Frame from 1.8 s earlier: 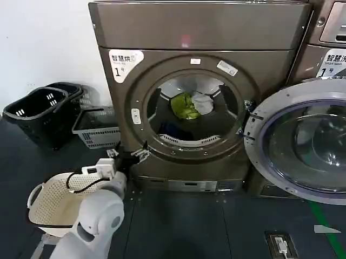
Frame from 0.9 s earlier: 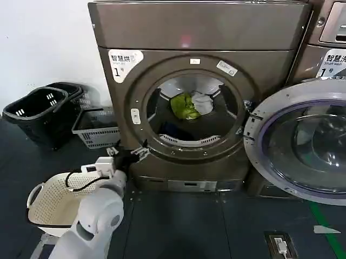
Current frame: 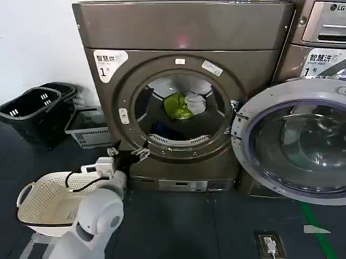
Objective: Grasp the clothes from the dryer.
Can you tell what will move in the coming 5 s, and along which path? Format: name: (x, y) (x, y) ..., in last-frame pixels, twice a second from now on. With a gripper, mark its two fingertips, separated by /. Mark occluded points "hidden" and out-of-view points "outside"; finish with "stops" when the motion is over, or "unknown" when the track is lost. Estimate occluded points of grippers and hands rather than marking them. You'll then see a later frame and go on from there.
dark blue garment: (167, 132) (161, 132) (155, 132) (149, 132) (149, 132) (148, 134) (147, 137) (146, 140) (146, 145) (146, 149) (146, 154)

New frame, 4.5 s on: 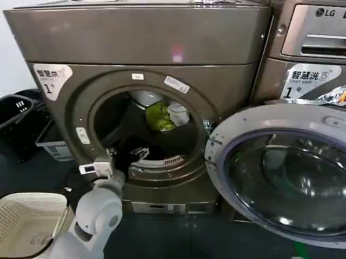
robot's left gripper: (121, 137)/(142, 136) (120, 137)/(142, 137) (120, 136)/(141, 135) (129, 129)/(149, 128) (142, 119)/(160, 119) (148, 111)/(165, 111) (150, 110)/(166, 112) (154, 110)/(169, 114) (162, 114)/(173, 124) (159, 127)/(165, 140) (150, 136)/(150, 150)

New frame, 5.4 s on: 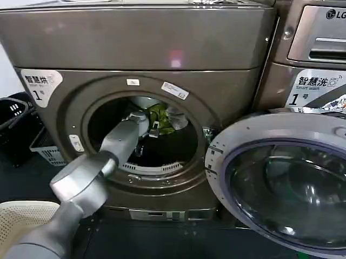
dark blue garment: (145, 155) (144, 156) (143, 157) (143, 157) (144, 157) (148, 156) (157, 152) (173, 138) (171, 122) (162, 113) (157, 111)
robot's left gripper: (145, 142)/(142, 156) (137, 151)/(133, 164) (134, 164)/(134, 164) (133, 168)/(133, 168) (136, 166)/(136, 166) (147, 161)/(147, 161) (157, 150)/(157, 150) (169, 132)/(169, 132) (168, 114)/(168, 114) (153, 100)/(153, 100) (149, 103)/(149, 103)

